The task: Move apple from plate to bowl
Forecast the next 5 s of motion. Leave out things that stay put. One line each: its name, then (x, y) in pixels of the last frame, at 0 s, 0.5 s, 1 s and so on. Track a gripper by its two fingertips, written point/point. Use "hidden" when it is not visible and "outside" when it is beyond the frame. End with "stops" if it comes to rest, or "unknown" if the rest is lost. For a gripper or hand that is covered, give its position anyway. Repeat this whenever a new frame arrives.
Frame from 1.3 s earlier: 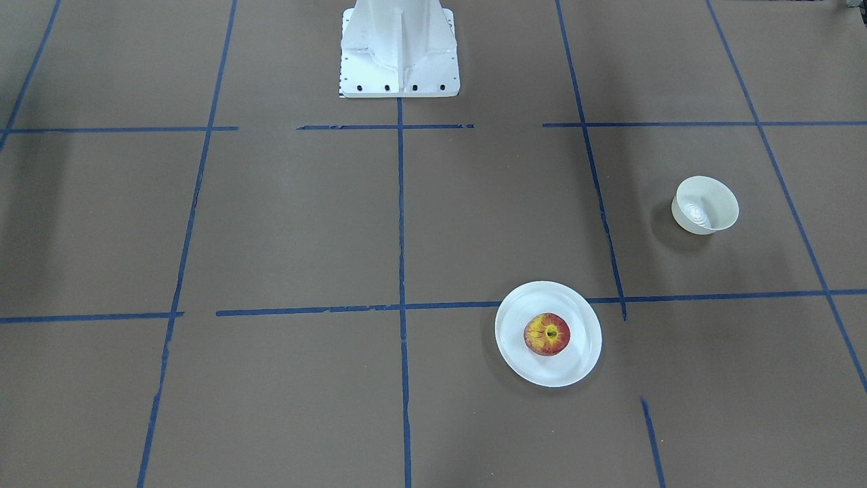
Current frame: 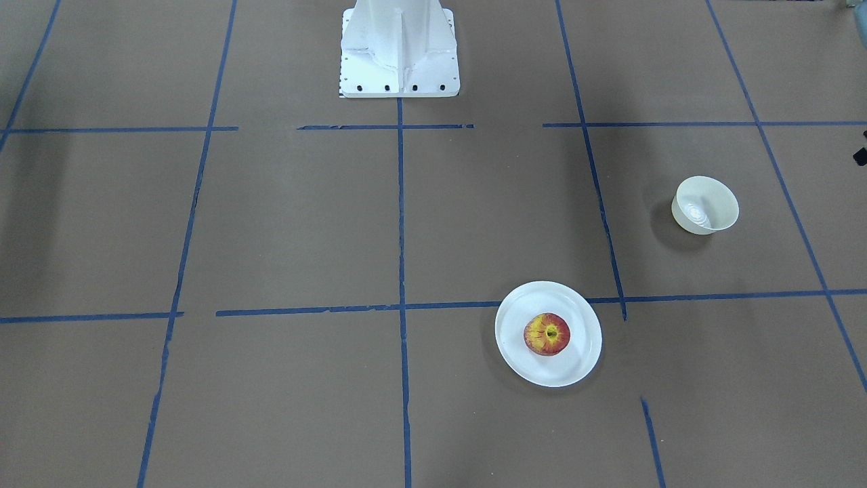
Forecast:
red and yellow apple: (547, 335) (547, 335) (547, 335) (547, 335) (547, 335) (547, 335) (567, 338) (638, 285) (694, 223) (725, 186) (716, 191)
robot's left gripper: outside/(863, 162) (752, 215)/(706, 214) (626, 273)/(580, 279) (594, 325)/(546, 334) (576, 334)/(529, 342) (562, 330)/(519, 337) (567, 336)/(532, 341) (653, 282)/(617, 282) (732, 207)/(698, 205) (733, 191)/(702, 189) (722, 197)/(690, 195)

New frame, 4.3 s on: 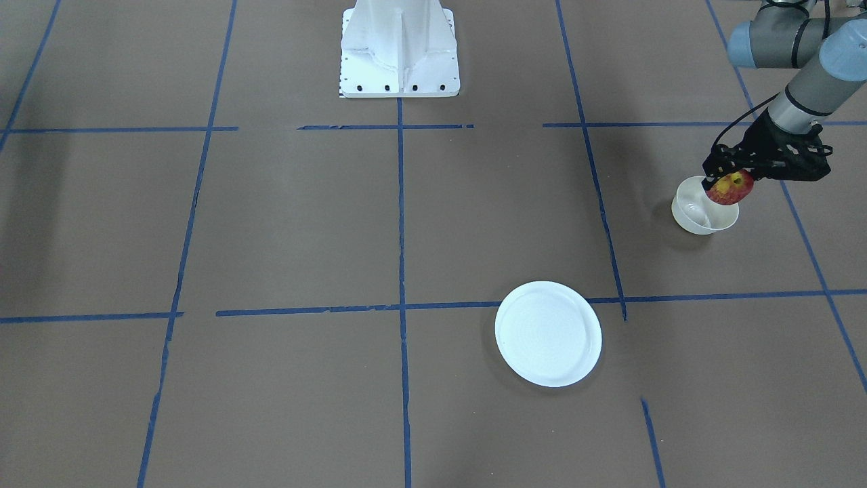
red and yellow apple: (729, 184) (719, 189) (710, 194) (702, 203) stops
robot's left gripper: (739, 191)/(707, 190) (725, 194)/(693, 193) (720, 199)/(688, 198) (726, 197)/(685, 195) (756, 185)/(715, 181) outside/(824, 149) outside outside outside stops

